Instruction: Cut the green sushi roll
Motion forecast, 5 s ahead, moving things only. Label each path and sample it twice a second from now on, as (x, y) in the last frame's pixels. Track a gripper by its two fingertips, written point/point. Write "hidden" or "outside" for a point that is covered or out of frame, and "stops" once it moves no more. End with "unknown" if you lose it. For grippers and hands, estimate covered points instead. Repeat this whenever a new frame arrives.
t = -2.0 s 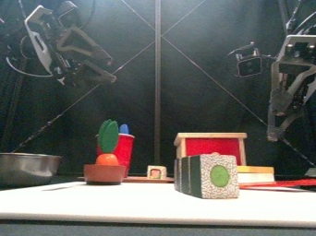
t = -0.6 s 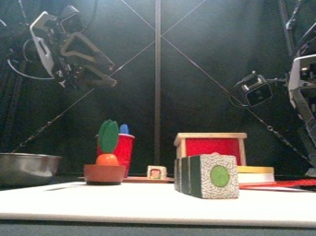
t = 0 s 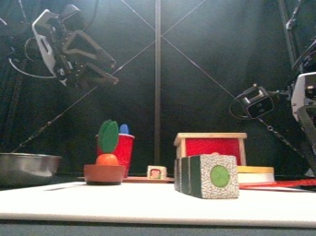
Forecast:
red plastic knife: (286, 185) (286, 185) (282, 180) (276, 174) (261, 154) (236, 121) (225, 113) (223, 114) (224, 117) (219, 124) (211, 127)
left gripper: (114, 65)/(117, 81) (114, 65)/(117, 81) (114, 65)/(117, 81) (114, 65)/(117, 81) (116, 61)/(119, 78) (124, 65)/(129, 84) (154, 73)/(153, 91) (164, 92)/(162, 99) (169, 100)/(167, 101) (162, 113)/(160, 114) (163, 126)/(161, 126)
right gripper: (314, 184)/(314, 181) (314, 185)/(314, 183) (314, 183)/(314, 182) (314, 181)/(314, 179) (314, 162)/(314, 161) (284, 128)/(281, 127) (273, 122)/(270, 121) (272, 123)/(270, 122) (273, 128)/(270, 127) (270, 129)/(268, 127) (262, 126)/(259, 125)

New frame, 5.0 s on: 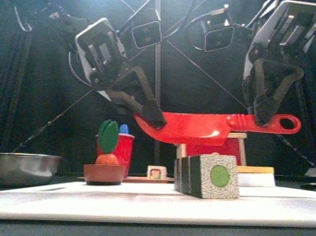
red plastic knife: (211, 127) (209, 130) (206, 134) (207, 136) (209, 139) (205, 143) (206, 163) (209, 154) (215, 138) (213, 135) (209, 137)
green sushi roll: (205, 176) (205, 176) (205, 176) (205, 176) (206, 176) (203, 176) (202, 176) (200, 176) stops
left gripper: (163, 126)/(161, 126) (162, 130)/(160, 131) (160, 135)/(159, 135) (163, 141)/(161, 141) (165, 145)/(163, 145) (162, 151)/(161, 151) (159, 165)/(158, 165) (162, 155)/(160, 155) (166, 140)/(165, 140) (166, 141)/(164, 141) (165, 143)/(163, 143)
right gripper: (262, 126)/(259, 125) (257, 128)/(255, 127) (253, 131)/(251, 130) (253, 131)/(251, 130) (256, 133)/(253, 132) (250, 133)/(248, 132) (253, 158)/(250, 157) (258, 152)/(255, 152) (267, 135)/(264, 134) (265, 128)/(262, 127) (260, 129)/(257, 128)

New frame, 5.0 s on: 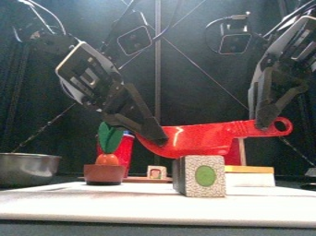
red plastic knife: (209, 136) (210, 138) (210, 145) (213, 161) (215, 167) (221, 134) (226, 131) (228, 133) (228, 138) (228, 149) (228, 161)
toy carrot with green leaves: (109, 146) (109, 146) (107, 146) (102, 147) stops
left gripper: (165, 143)/(163, 143) (165, 143)/(163, 143) (163, 150)/(161, 150) (163, 166)/(161, 166) (159, 170)/(157, 170) (167, 137)/(165, 137) (170, 134)/(168, 134) (170, 136)/(168, 136) (170, 141)/(167, 141) (169, 154)/(167, 154) (167, 166)/(165, 165)
right gripper: (260, 129)/(257, 128) (260, 134)/(257, 133) (261, 140)/(258, 139) (267, 156)/(264, 155) (272, 164)/(269, 163) (280, 131)/(277, 130) (286, 127)/(282, 126) (287, 129)/(284, 128) (289, 134)/(285, 133) (291, 145)/(288, 144) (293, 155)/(290, 153)

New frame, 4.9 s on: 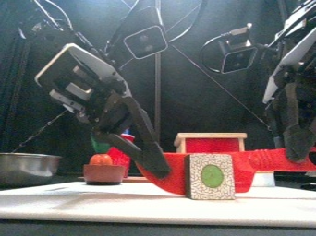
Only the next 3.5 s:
red plastic knife: (228, 169) (229, 131) (273, 117) (286, 143) (298, 167) (295, 182) (294, 186) (294, 186)
left gripper: (166, 175)/(164, 174) (167, 131)/(165, 131) (208, 109)/(206, 109) (210, 108)/(207, 112) (209, 101)/(205, 107) (190, 116)/(187, 120) (183, 141)/(180, 143) (185, 158)/(178, 160)
right gripper: (294, 161)/(290, 160) (292, 130)/(288, 129) (314, 121)/(314, 120) (314, 140)/(314, 139) (314, 162)/(314, 162) (314, 179)/(314, 178) stops

